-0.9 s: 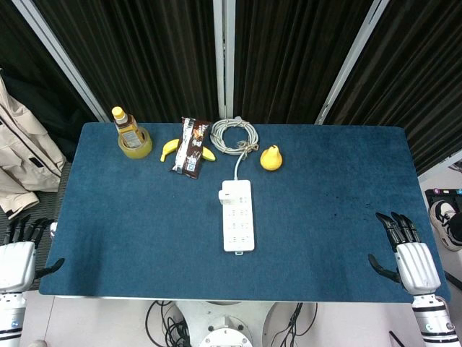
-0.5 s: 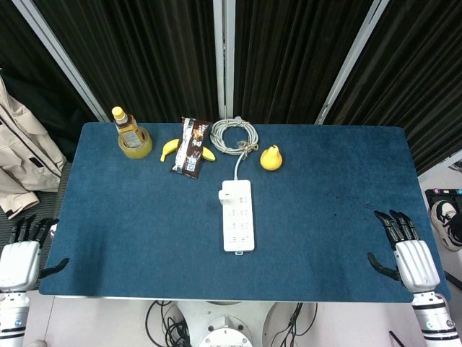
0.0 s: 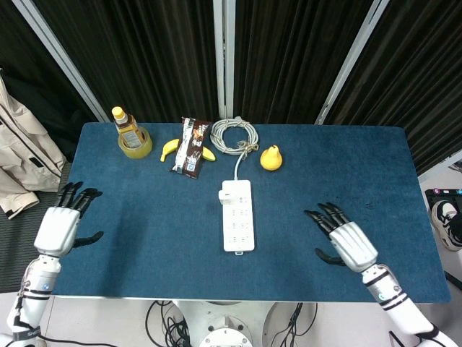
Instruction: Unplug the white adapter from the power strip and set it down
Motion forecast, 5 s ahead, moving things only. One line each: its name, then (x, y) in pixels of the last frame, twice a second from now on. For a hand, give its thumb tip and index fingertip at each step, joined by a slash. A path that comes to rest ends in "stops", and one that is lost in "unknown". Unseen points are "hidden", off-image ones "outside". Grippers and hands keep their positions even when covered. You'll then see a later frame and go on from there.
white plug adapter: (227, 197) (227, 197) (227, 197) (227, 197) (227, 197) hidden hidden (230, 190) (205, 187) (180, 196) (176, 197)
left robot hand: (103, 233)/(102, 192) (178, 212)/(191, 175) (219, 207)/(237, 181) (230, 209)/(244, 190) (227, 210)/(240, 194) (230, 206)/(237, 196) (232, 205)/(237, 197) (235, 199)/(239, 191) (210, 194)/(214, 184) (181, 200)/(192, 168) (83, 210)/(78, 173)
right robot hand: (316, 249)/(304, 211) (259, 257)/(238, 226) (252, 256)/(233, 232) (248, 255)/(233, 238) (247, 257)/(232, 239) (247, 257)/(232, 239) (247, 257)/(233, 240) (248, 257)/(234, 240) (253, 257)/(235, 235) (288, 242)/(273, 212) (354, 234)/(351, 198)

